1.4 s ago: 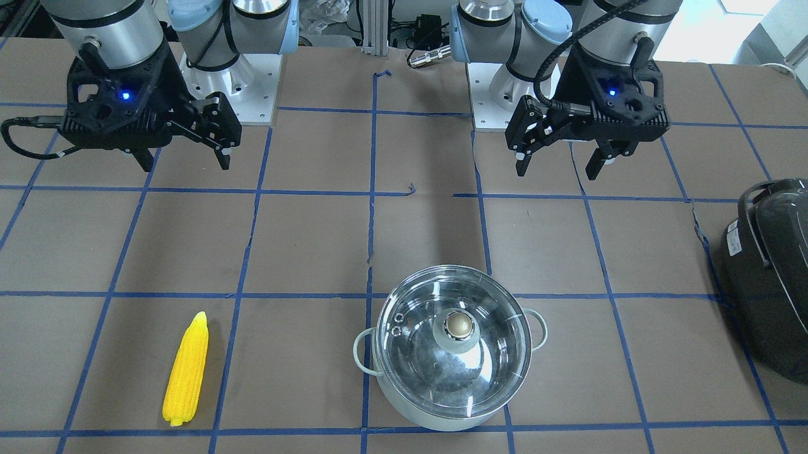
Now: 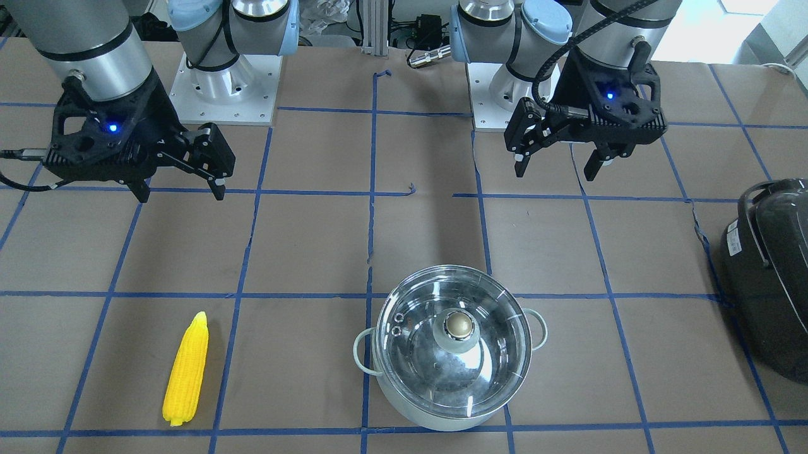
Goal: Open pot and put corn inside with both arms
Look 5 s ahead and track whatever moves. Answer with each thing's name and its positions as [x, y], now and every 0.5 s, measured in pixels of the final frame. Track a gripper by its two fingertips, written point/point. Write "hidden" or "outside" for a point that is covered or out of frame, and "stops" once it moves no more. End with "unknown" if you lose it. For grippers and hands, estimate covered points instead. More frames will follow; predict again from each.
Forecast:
yellow corn cob: [187, 370] [187, 370] [187, 370] [187, 370] [187, 370] [187, 370] [187, 370] [187, 370] [185, 372] [179, 379] [168, 382]
robot's left gripper: [583, 178]/[520, 175] [583, 180]/[520, 177] [582, 181]/[520, 178] [582, 182]/[520, 180] [579, 200]/[518, 200] [573, 228]/[512, 232] [541, 262]/[482, 268] [513, 284]/[455, 291] [494, 302]/[438, 309] [479, 311]/[424, 317] [473, 315]/[425, 319]
robot's right gripper: [221, 194]/[151, 196] [221, 217]/[153, 220] [220, 219]/[152, 221] [218, 220]/[150, 223] [217, 246]/[148, 249] [219, 327]/[156, 329] [208, 376]/[150, 377] [214, 384]/[161, 386] [210, 379]/[166, 379] [193, 391]/[169, 391] [181, 396]/[160, 397]

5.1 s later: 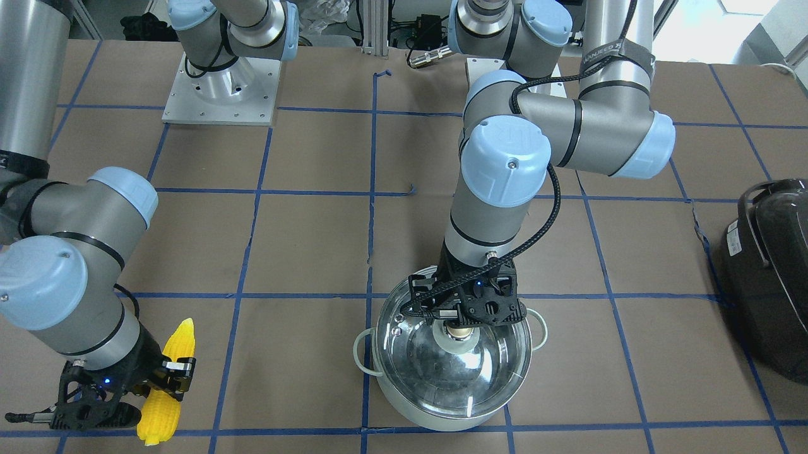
yellow corn cob: [167, 382] [197, 373] [228, 363] [255, 352] [266, 348] [276, 340] [297, 323] [327, 309] [367, 296] [406, 303] [446, 314]
glass pot lid: [454, 339] [454, 339] [454, 339] [454, 339] [454, 339] [460, 339] [470, 339] [509, 334] [576, 325] [609, 317] [635, 310]
robot's left gripper: [471, 316]/[427, 320] [466, 321]/[433, 324] [475, 326]/[431, 331] [480, 334]/[436, 339] [477, 338]/[437, 342] [474, 339]/[445, 342] [481, 336]/[451, 339] [533, 328]/[502, 332] [602, 320]/[572, 324] [648, 315]/[619, 316] [665, 310]/[637, 309]
robot's right gripper: [182, 395]/[160, 396] [207, 385]/[184, 387] [257, 369]/[234, 370] [279, 358]/[257, 359] [280, 358]/[258, 359] [282, 357]/[260, 357] [304, 338]/[281, 337] [330, 320]/[307, 319] [378, 307]/[356, 306] [445, 309]/[423, 309] [461, 320]/[440, 318]

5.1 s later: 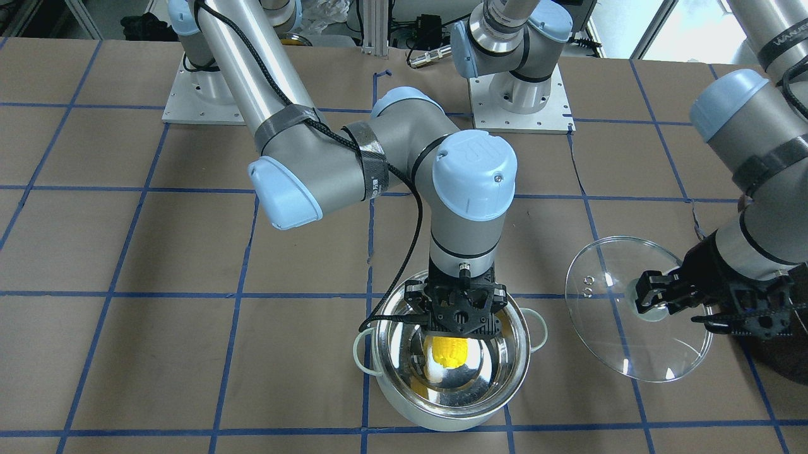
yellow corn cob: [452, 315] [452, 331] [453, 346] [452, 354] stops
glass pot lid: [639, 309] [630, 309] [621, 309] [615, 309] stops
robot's left gripper: [665, 310]/[638, 309] [661, 317]/[636, 316] [646, 314]/[622, 313] [633, 307]/[610, 305] [632, 305]/[610, 303] [642, 305]/[607, 302] [659, 288]/[611, 282] [662, 248]/[608, 244] [635, 206]/[577, 207] [608, 181]/[546, 182] [586, 170]/[524, 169]
robot's right gripper: [461, 322]/[441, 321] [466, 334]/[441, 333] [487, 333]/[433, 331] [465, 311]/[405, 314] [341, 273]/[272, 278] [261, 204]/[190, 209] [238, 187]/[168, 192] [226, 180]/[153, 185] stops

